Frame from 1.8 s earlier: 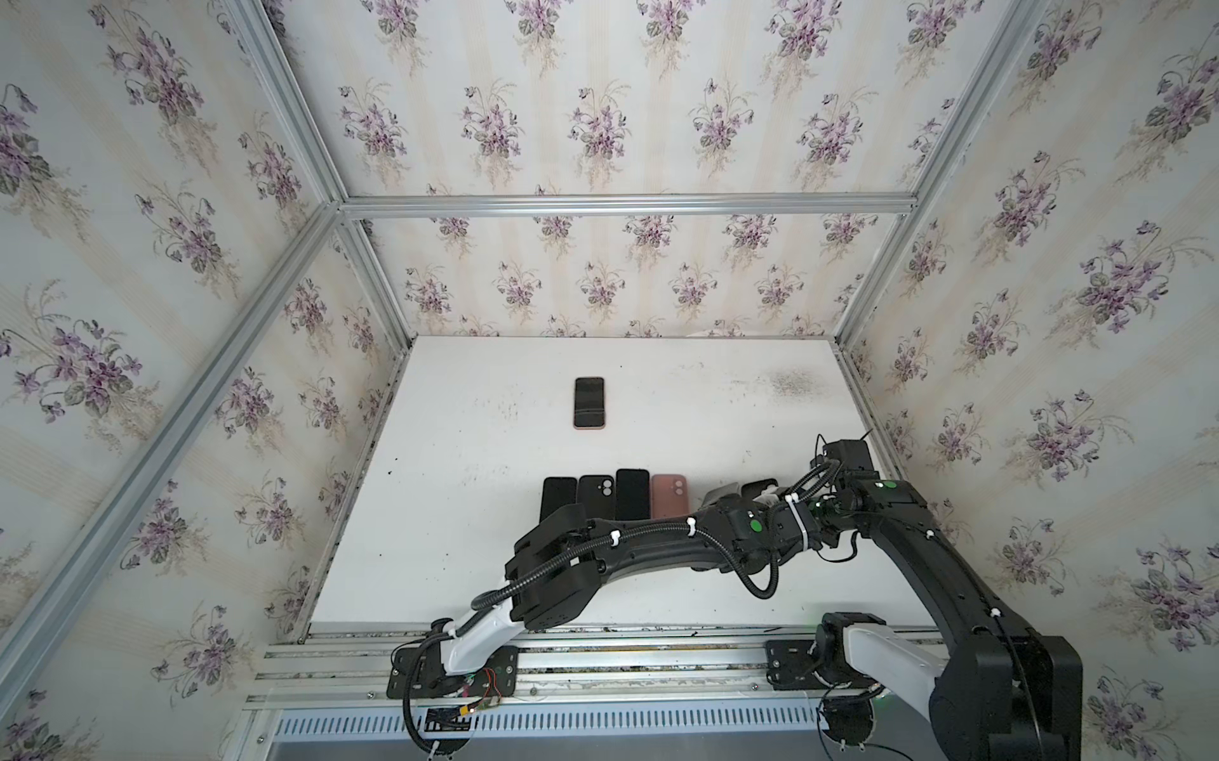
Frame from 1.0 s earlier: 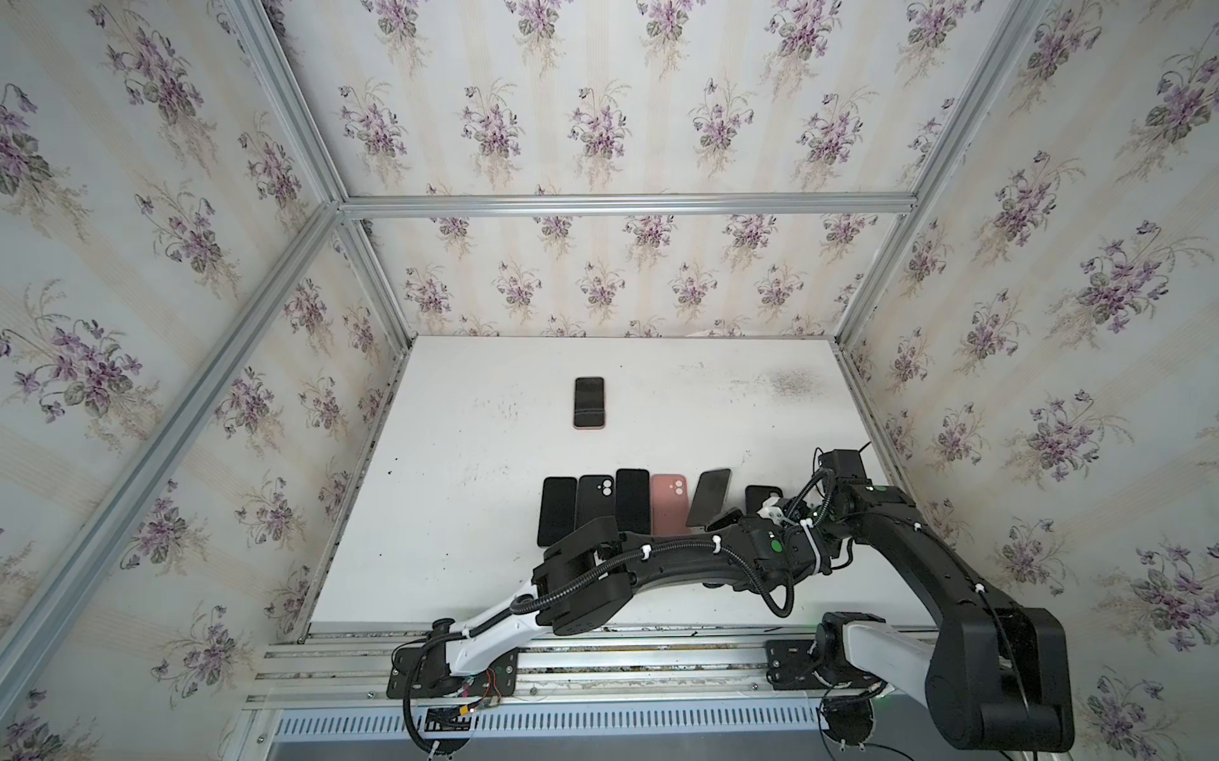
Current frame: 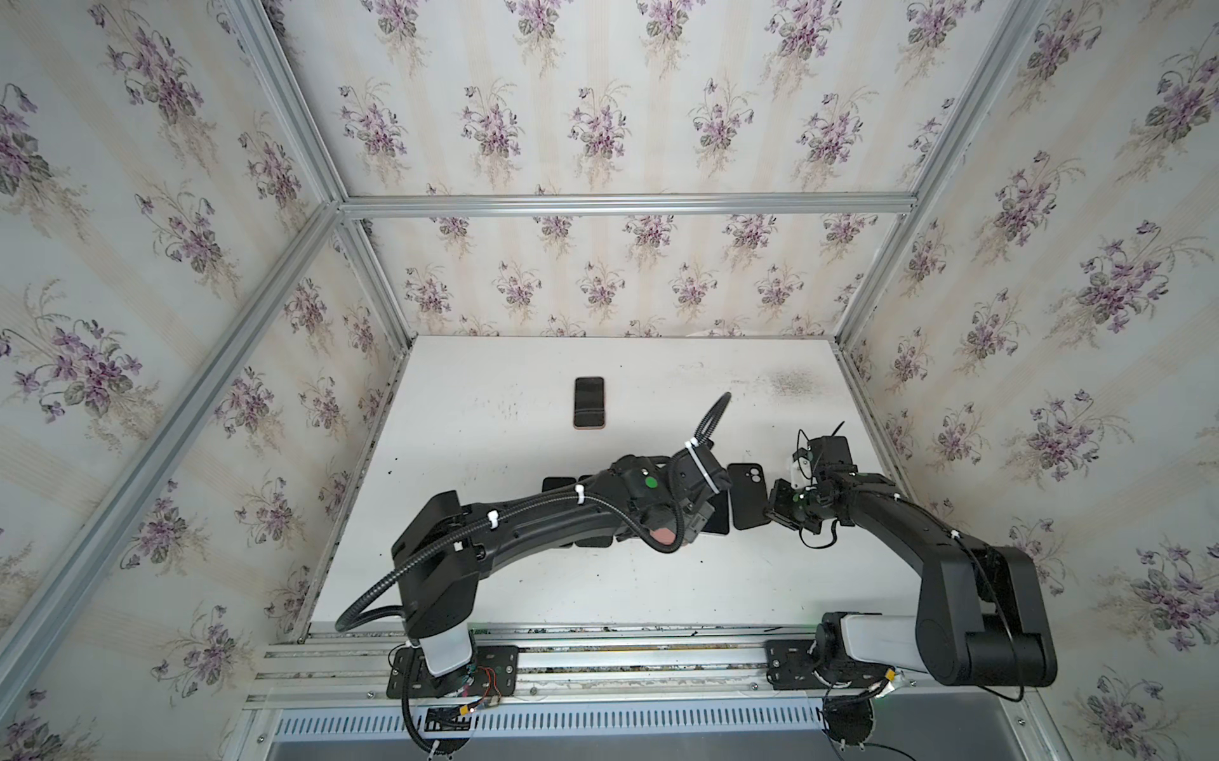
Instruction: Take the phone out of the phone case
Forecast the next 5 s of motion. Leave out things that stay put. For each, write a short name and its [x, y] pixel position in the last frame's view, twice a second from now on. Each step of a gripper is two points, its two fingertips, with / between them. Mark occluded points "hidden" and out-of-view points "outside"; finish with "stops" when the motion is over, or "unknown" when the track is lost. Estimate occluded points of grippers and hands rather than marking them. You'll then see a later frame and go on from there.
black phone: [556, 510] [548, 513] [524, 518] [504, 522] stops
black phone case: [594, 510] [586, 513] [562, 515] [542, 519] stops
black phone: [632, 502] [623, 504] [598, 507] [580, 509] stops
salmon pink phone case: [668, 508] [659, 510] [636, 511] [618, 512] stops
black phone: [710, 498] [696, 498] [672, 498] [653, 498] stops
black phone case: [749, 495] [731, 495] [706, 495] [689, 496] stops
robot's left gripper: [648, 480]/[692, 512] [586, 457]/[637, 464] [549, 455]/[597, 446] [548, 435]/[595, 424] [553, 416]/[599, 410] [564, 408]/[606, 404] [568, 414]/[609, 410] [571, 419]/[610, 417] [575, 422]/[607, 420] [577, 431]/[608, 431] [588, 439]/[619, 439]
robot's right gripper: [764, 513]/[766, 514] [747, 514]/[749, 515] [722, 517]/[724, 517] [702, 515]/[704, 516] [691, 515]/[728, 521] [703, 491]/[748, 491] [699, 480]/[742, 479] [697, 473]/[738, 474] [695, 469]/[736, 471] [693, 460]/[731, 467] [673, 442]/[702, 456]

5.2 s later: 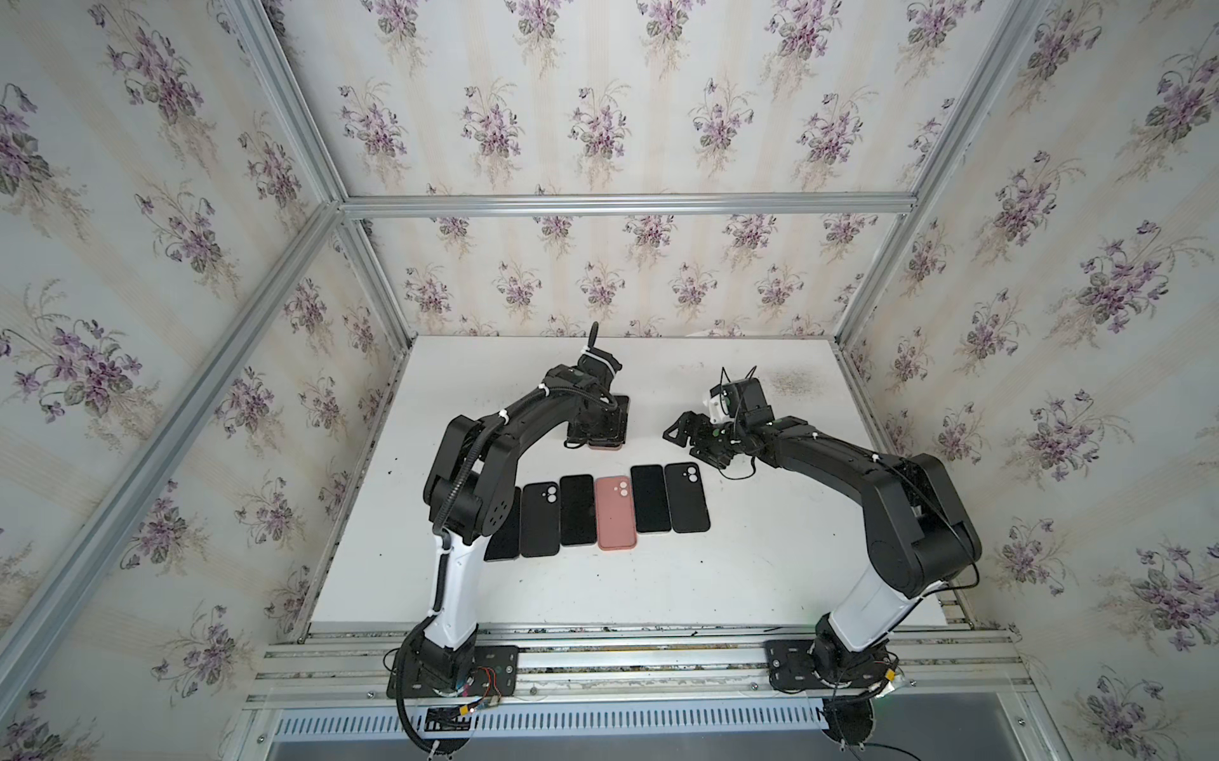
black phone with glossy screen: [608, 422] [629, 424] [636, 426] [643, 422] [678, 417] [676, 439] [672, 464] [671, 471] [669, 470] [668, 444] [660, 388]
light pink phone case: [608, 422] [629, 424] [636, 426] [643, 422] [678, 417] [676, 439] [672, 464] [671, 471] [669, 470] [668, 444] [660, 390]
robot's left gripper: [591, 441]/[623, 441] [609, 444]/[642, 446] [618, 447]/[650, 450] [622, 444]/[654, 445] [631, 389]/[668, 406] [626, 414]/[647, 458] [636, 426]/[642, 455] [650, 440]/[652, 460] [652, 457]/[652, 460] [647, 400]/[649, 403] [619, 327]/[621, 325]
robot's right gripper: [665, 435]/[691, 451] [648, 422]/[668, 437] [644, 424]/[655, 434] [647, 421]/[650, 423] [688, 417]/[690, 416] [688, 441]/[689, 437] [684, 464]/[684, 459] [681, 473]/[681, 467] [681, 473]/[681, 468] [690, 431]/[703, 410] [711, 365]/[720, 373]

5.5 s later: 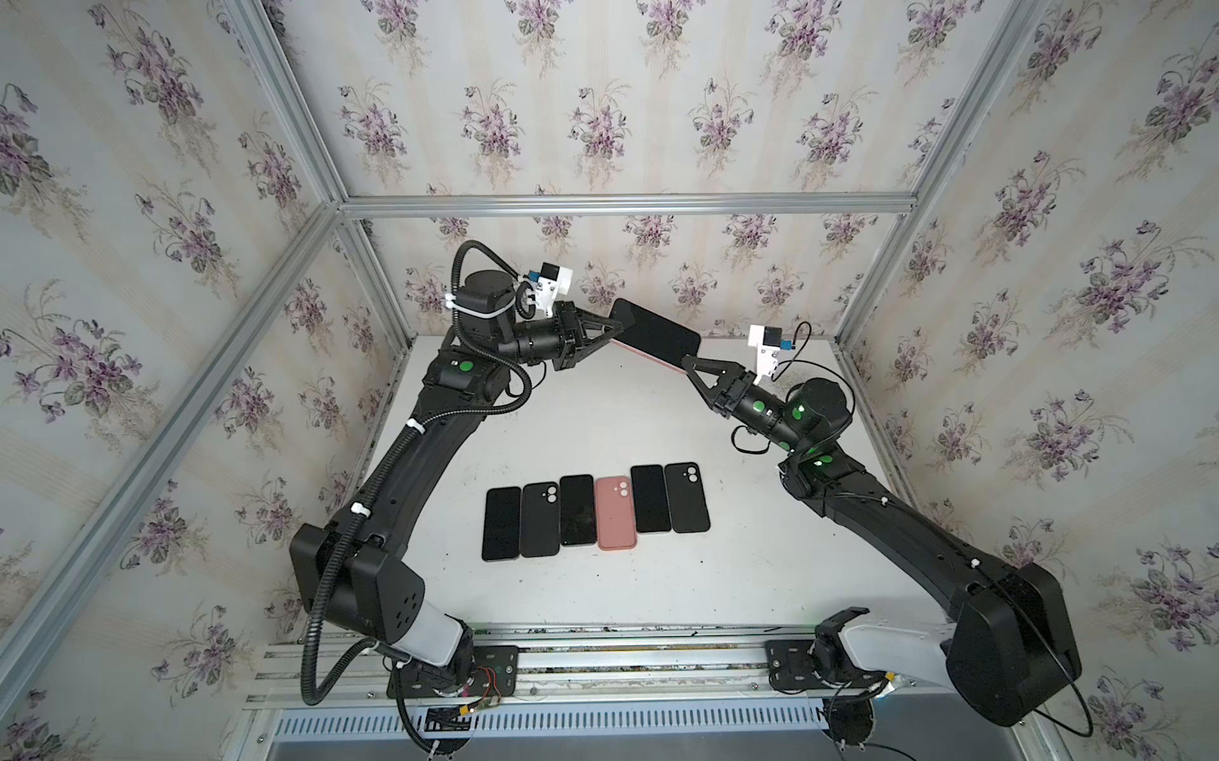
black phone with glossy screen: [653, 333] [655, 331] [655, 330] [660, 329] [663, 327] [668, 324] [680, 336] [679, 365] [662, 406] [640, 451] [639, 466]
light pink phone case: [653, 335] [655, 333] [655, 331] [660, 331] [663, 329] [668, 326] [680, 337] [679, 365] [662, 405] [640, 450] [639, 465]
robot's left gripper: [620, 330]/[622, 326] [621, 329]/[623, 326] [622, 326]/[624, 323] [624, 324]/[626, 321] [629, 321]/[631, 318] [632, 318]/[633, 315] [643, 326]/[645, 323] [643, 349]/[644, 349] [623, 390]/[626, 393] [613, 441]/[616, 446] [618, 449]/[620, 455]
robot's right gripper: [685, 359]/[686, 365] [681, 361]/[681, 364] [681, 363]/[680, 366] [682, 365]/[681, 366] [677, 373]/[677, 371] [681, 371]/[682, 367] [692, 381]/[695, 375] [714, 399]/[731, 379] [713, 430]/[731, 403] [691, 473]/[693, 447] [681, 494]/[677, 470]

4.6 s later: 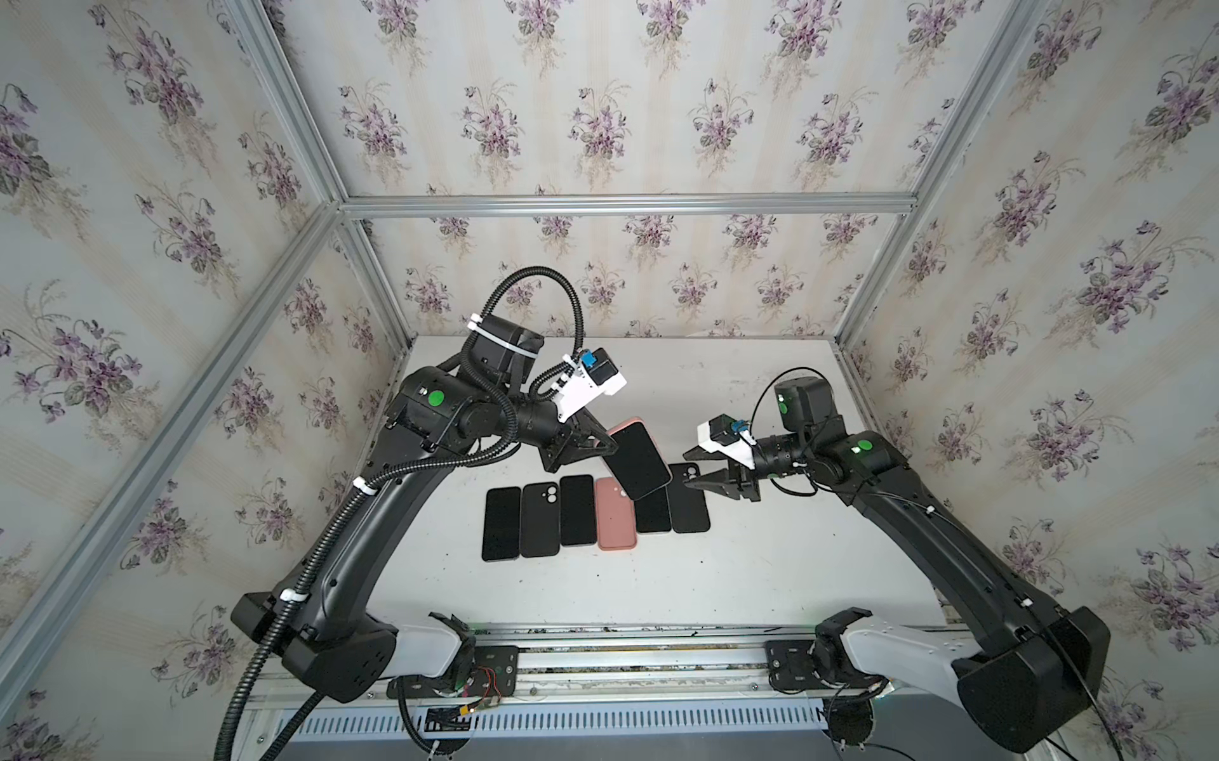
robot's left gripper: [613, 442]/[615, 446] [620, 450]/[621, 455] [623, 452]/[624, 458] [623, 454]/[624, 460] [629, 457]/[631, 462] [650, 447]/[651, 452] [659, 440]/[660, 445] stops
robot's right gripper: [687, 482]/[686, 456] [681, 495]/[677, 472] [676, 498]/[673, 480] [675, 500]/[673, 492] [675, 509]/[673, 501] [673, 508]/[672, 502] [667, 500]/[666, 497] [671, 502]/[670, 478] [674, 519]/[672, 489] [666, 516]/[664, 500] [663, 515]/[662, 509]

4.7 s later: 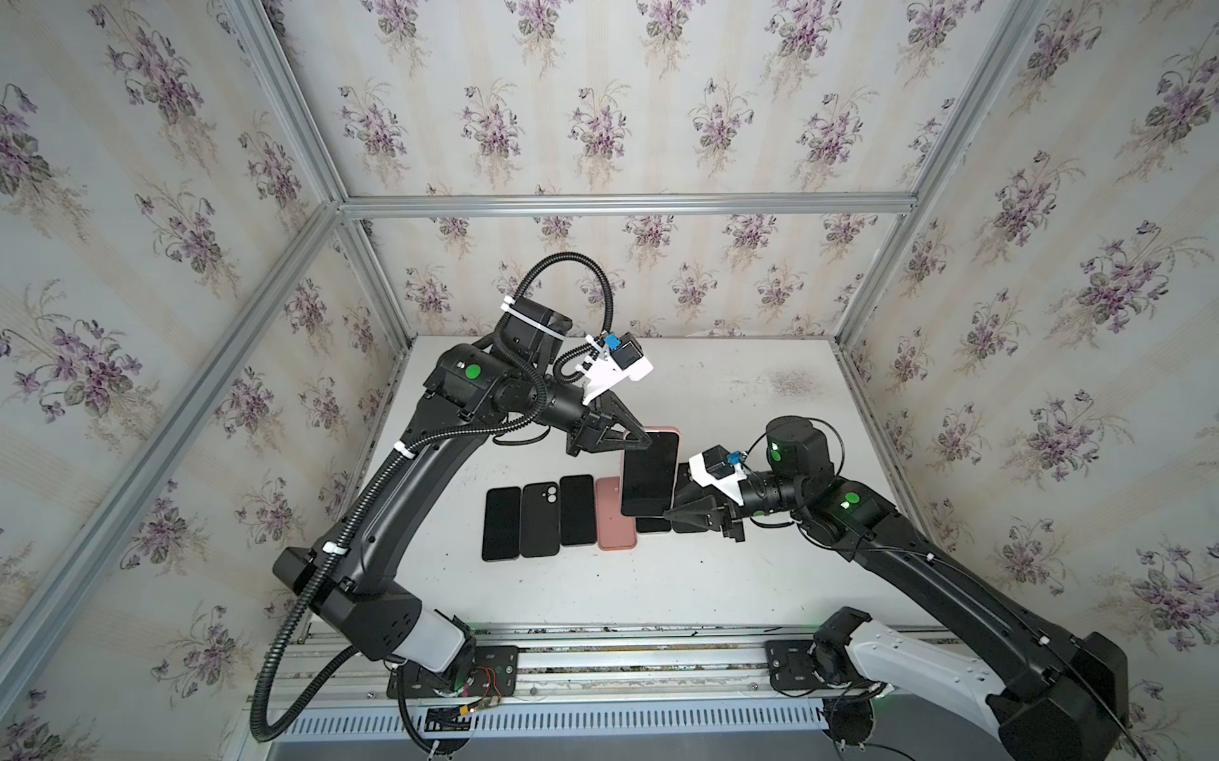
black phone with glossy screen: [649, 472] [649, 469] [649, 457] [648, 449] [651, 436] [649, 403] [653, 396] [653, 397] stops
light pink phone case: [649, 472] [649, 469] [649, 457] [648, 449] [651, 436] [649, 403] [653, 396] [653, 397] stops
robot's left gripper: [648, 437]/[650, 441] [655, 432]/[656, 436] [669, 416]/[670, 420] [677, 406]/[678, 409] [676, 396]/[676, 399] [664, 351]/[666, 351] stops
robot's right gripper: [665, 515]/[664, 505] [662, 514]/[661, 507] [652, 502]/[651, 495] [644, 490]/[643, 484] [653, 483]/[653, 477] [677, 475]/[686, 454] [664, 461]/[670, 443] [659, 460]/[663, 441] [659, 456]/[665, 437] [661, 453]/[668, 435] [670, 438]/[676, 422]

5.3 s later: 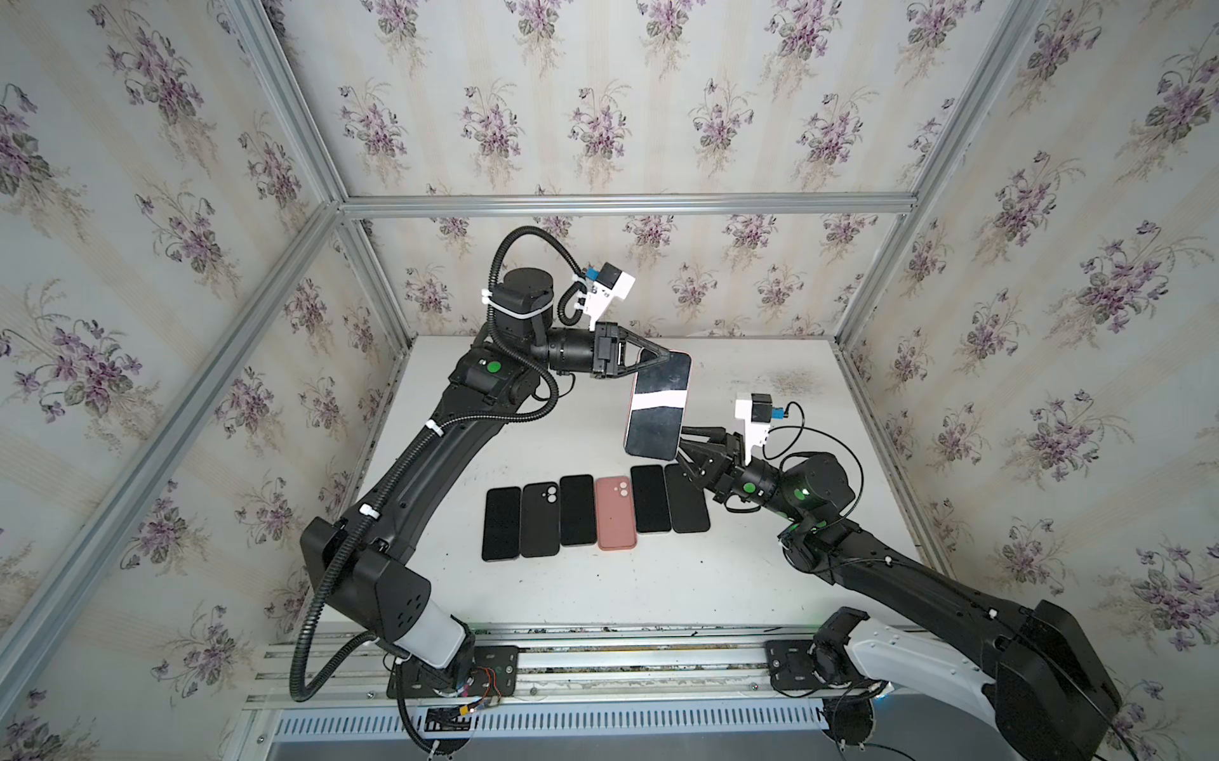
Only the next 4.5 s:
black phone with glossy screen: [657, 405] [659, 420] [668, 433] [674, 443] [680, 454] [683, 461] [685, 466] [686, 467] [694, 469] hidden
light pink phone case: [657, 405] [659, 420] [668, 433] [675, 443] [682, 454] [687, 460] [692, 465] [695, 465] [726, 471] [766, 482]
robot's left gripper: [667, 356]/[669, 356] [665, 377]/[667, 375] [661, 407]/[679, 397] [655, 413]/[688, 412] [661, 440]/[695, 471] [666, 446]/[690, 474] [672, 451]/[684, 467] [678, 457]/[681, 461] [678, 459]/[682, 463] [706, 477]/[710, 481]
robot's right gripper: [668, 441]/[670, 430] [671, 451]/[671, 449] [681, 461]/[682, 460] [690, 469]/[691, 470] [694, 467]/[695, 468] [693, 468]/[694, 469] [691, 468]/[692, 468] [693, 470]/[694, 471] [726, 486]/[728, 488] [779, 500]/[781, 501]

